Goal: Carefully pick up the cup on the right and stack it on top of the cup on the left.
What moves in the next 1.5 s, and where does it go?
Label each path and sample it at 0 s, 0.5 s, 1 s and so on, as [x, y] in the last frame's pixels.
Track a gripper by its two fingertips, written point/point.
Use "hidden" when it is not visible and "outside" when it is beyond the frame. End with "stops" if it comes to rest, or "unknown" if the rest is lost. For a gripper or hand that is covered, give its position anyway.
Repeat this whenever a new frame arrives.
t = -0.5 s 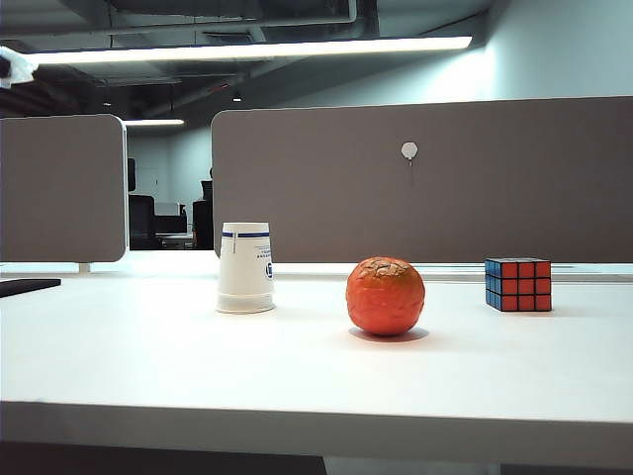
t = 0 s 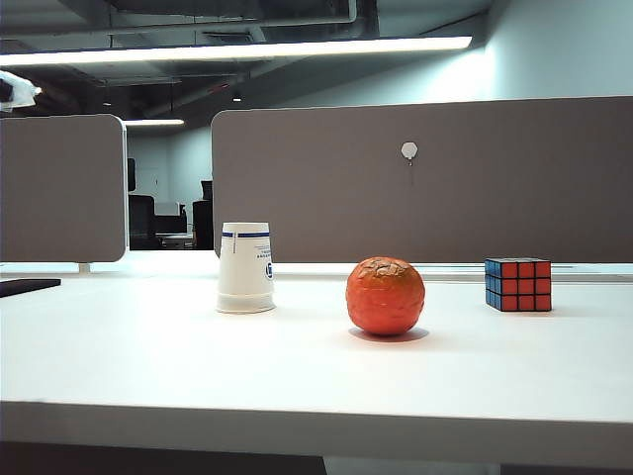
robot's left gripper: [2, 92]/[2, 92] [2, 94]/[2, 94] outside outside

